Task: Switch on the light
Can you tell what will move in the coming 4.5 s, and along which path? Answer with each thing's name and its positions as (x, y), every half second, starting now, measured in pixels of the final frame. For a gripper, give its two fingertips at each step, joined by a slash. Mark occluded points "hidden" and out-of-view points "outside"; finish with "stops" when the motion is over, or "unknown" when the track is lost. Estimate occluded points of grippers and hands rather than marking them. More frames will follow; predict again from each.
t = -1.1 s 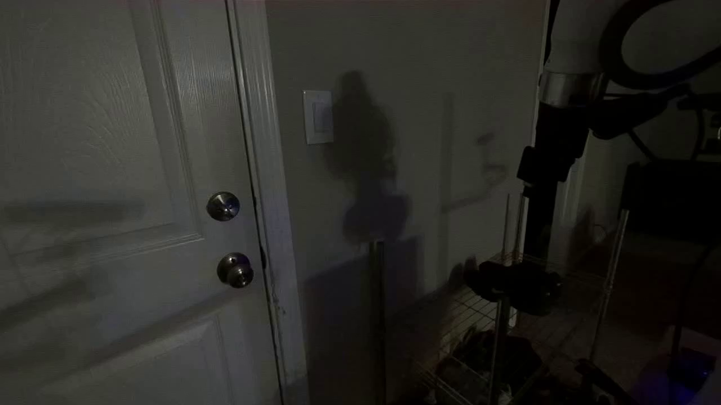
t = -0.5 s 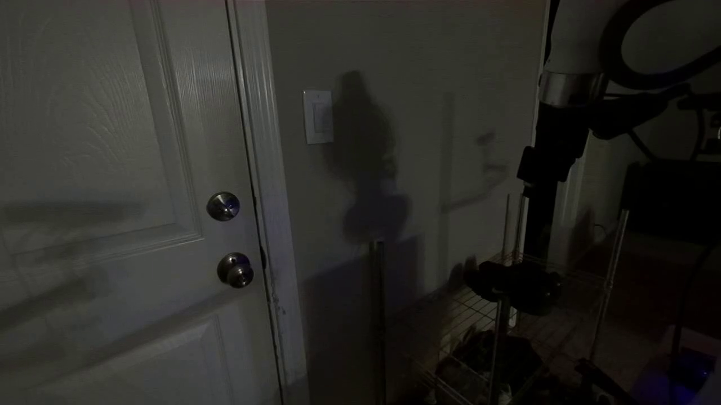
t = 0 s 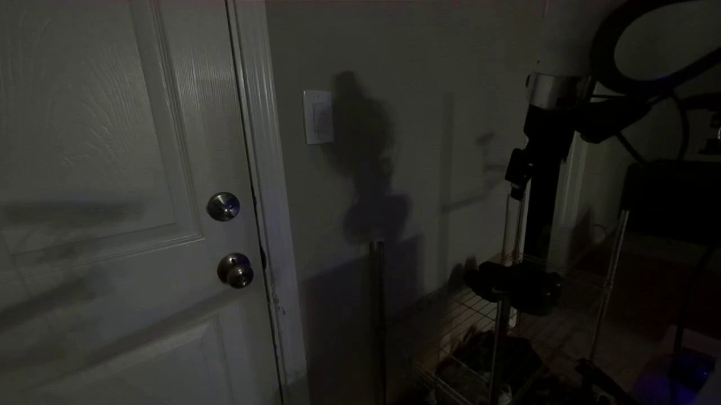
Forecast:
black robot gripper: (514, 198)/(519, 199) (436, 192)/(442, 194) (388, 171)/(392, 172) (384, 168)/(388, 169) (380, 164)/(384, 166) (367, 145)/(372, 146) (354, 126)/(358, 127) (337, 119)/(341, 119) (327, 115)/(331, 115) (320, 114)/(324, 114)

